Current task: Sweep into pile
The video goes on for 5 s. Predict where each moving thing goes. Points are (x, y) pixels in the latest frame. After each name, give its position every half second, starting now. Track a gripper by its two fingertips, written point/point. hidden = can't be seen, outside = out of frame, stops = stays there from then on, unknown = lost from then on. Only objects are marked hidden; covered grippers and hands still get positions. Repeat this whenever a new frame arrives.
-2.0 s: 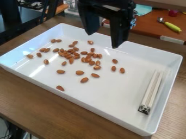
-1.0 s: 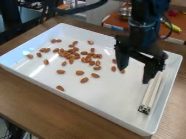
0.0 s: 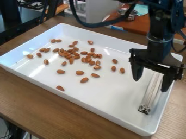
silver aluminium bar: (151, 91) (153, 92) (150, 91) (138, 84) (124, 77) (107, 72) (90, 65) (72, 59) (54, 52) (79, 49) (99, 55)
brown almonds: (77, 58) (77, 58) (78, 58) (78, 58) (78, 58) (75, 57) (69, 55) (63, 53) (53, 52) stops
black robot gripper: (136, 81)/(164, 91) (139, 90)/(161, 99) (141, 91)/(156, 98) (130, 84)/(142, 90) (115, 77)/(126, 82) (97, 72)/(108, 76) (81, 66)/(91, 70) (65, 59)/(74, 63) (48, 53)/(57, 57) (72, 49)/(82, 54) (93, 54)/(103, 57)

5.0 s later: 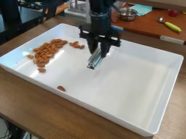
silver aluminium bar: (99, 55) (94, 56) (84, 54) (78, 51) (67, 49) (65, 37) (82, 37) (90, 50) (87, 52) (78, 49) (71, 49)
black robot gripper: (93, 54)/(103, 57) (88, 56)/(98, 59) (78, 54)/(87, 57) (72, 51)/(81, 53) (62, 49)/(71, 51) (60, 38)/(69, 41) (75, 38)/(85, 41) (82, 51)/(92, 54) (79, 53)/(88, 55) (71, 50)/(80, 53) (65, 50)/(76, 51)

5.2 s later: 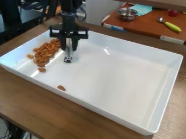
silver aluminium bar: (69, 49) (74, 52) (84, 63) (91, 73) (80, 73) (70, 74) (58, 69) (52, 63) (64, 55) (77, 48) (88, 56)
black robot gripper: (64, 50)/(74, 51) (69, 53)/(80, 54) (78, 64)/(88, 66) (83, 74)/(93, 77) (72, 75)/(82, 78) (61, 76)/(71, 80) (50, 71)/(59, 75) (43, 64)/(52, 69) (56, 56)/(66, 61) (69, 48)/(79, 52) (81, 53)/(93, 57)

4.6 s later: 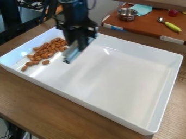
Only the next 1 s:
silver aluminium bar: (79, 46) (91, 59) (102, 71)
black robot gripper: (71, 47)/(82, 51) (84, 55)/(96, 59) (96, 63)/(110, 67)

